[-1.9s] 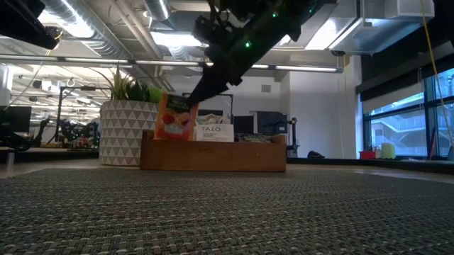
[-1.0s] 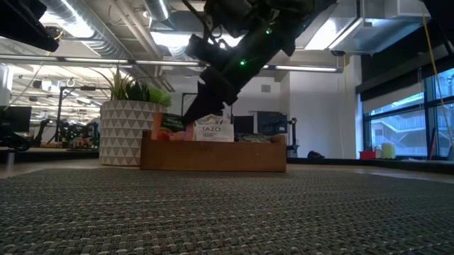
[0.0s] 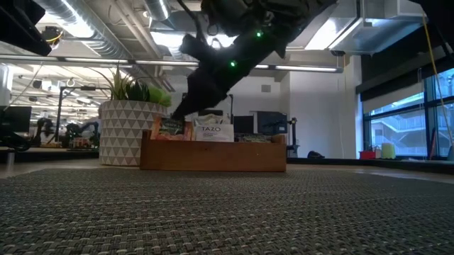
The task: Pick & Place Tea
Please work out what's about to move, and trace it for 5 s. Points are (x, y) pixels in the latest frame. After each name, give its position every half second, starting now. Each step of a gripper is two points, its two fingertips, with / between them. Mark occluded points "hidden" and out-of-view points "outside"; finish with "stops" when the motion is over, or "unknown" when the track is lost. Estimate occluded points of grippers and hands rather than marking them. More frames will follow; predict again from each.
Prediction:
robot's left gripper: (46, 51)/(30, 45) (46, 51)/(30, 44) (45, 51)/(30, 44) (38, 54)/(22, 47) (41, 53)/(25, 46) (37, 55)/(21, 47) outside outside outside outside outside
robot's right gripper: (176, 117)/(179, 114) (159, 112)/(162, 112) (153, 112)/(156, 111) (146, 108)/(153, 110) (153, 114)/(162, 115) (149, 119)/(158, 120) (125, 95)/(132, 100) (86, 51)/(95, 63) (83, 52)/(94, 66) (23, 118)/(42, 130) (11, 141)/(34, 152)

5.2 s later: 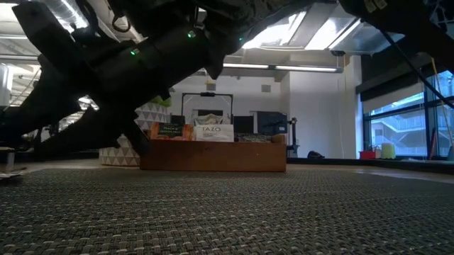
purple tea packet: (3, 174) (7, 174) (15, 171) (14, 169) (12, 167) (15, 166) (20, 164) (43, 150) (71, 132) (139, 114) (196, 98)
robot's right gripper: (2, 134)/(34, 151) (4, 149)/(52, 171) (0, 153)/(42, 176) (8, 152)/(38, 169) (2, 135)/(31, 153) (8, 148)/(37, 164) (18, 149)/(40, 162) (30, 155)/(32, 156) (73, 113)/(73, 113) (150, 117)/(150, 117) (207, 83)/(207, 84)

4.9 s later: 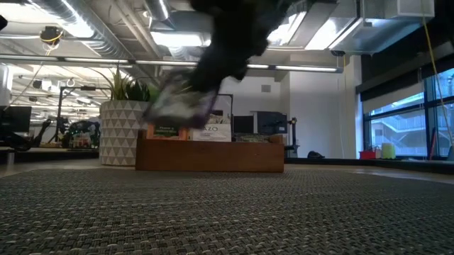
purple tea packet: (181, 99) (256, 96) (255, 113) (254, 131) (253, 146) (253, 149) (253, 149) (254, 149) hidden hidden hidden
gray woven placemat: (221, 208) (221, 208) (221, 208) (221, 208) (221, 208) (221, 208) (223, 208) (225, 192) (227, 115) (227, 128) (227, 165)
robot's left gripper: outside (55, 48)/(41, 37) (72, 76)/(62, 69) (72, 75)/(62, 69) (72, 76)/(62, 69) (77, 79)/(68, 73) (59, 177)/(50, 178) (61, 189)/(55, 192) (83, 181)/(82, 184) (74, 187)/(71, 191) (67, 185)/(59, 191)
robot's right gripper: (188, 91)/(188, 91) (257, 85)/(257, 85) (255, 105)/(255, 105) (253, 134)/(253, 134) (254, 137)/(251, 135) (253, 115)/(251, 113) (300, 132)/(295, 131) (343, 174)/(336, 172) (410, 193)/(393, 193) (404, 178)/(390, 181) (322, 118)/(316, 123)

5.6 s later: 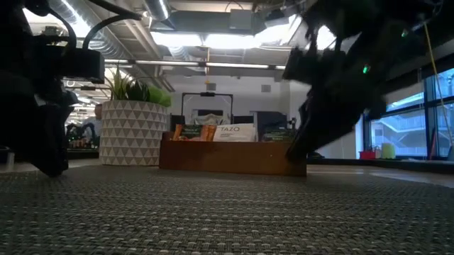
robot's left gripper: (66, 170)/(60, 175) (63, 170)/(57, 175) (64, 139)/(58, 139) (85, 40)/(78, 28) (89, 39)/(78, 27) (83, 42)/(72, 32) (91, 53)/(82, 48) stops
robot's right gripper: (288, 157)/(286, 156) (282, 157)/(284, 151) (283, 108)/(282, 109) (367, 63)/(352, 78) (361, 78)/(350, 88) (349, 75)/(341, 85) (344, 74)/(337, 82) (348, 56)/(341, 63) (379, 38)/(365, 48) (379, 51)/(366, 62) (379, 51)/(366, 62)

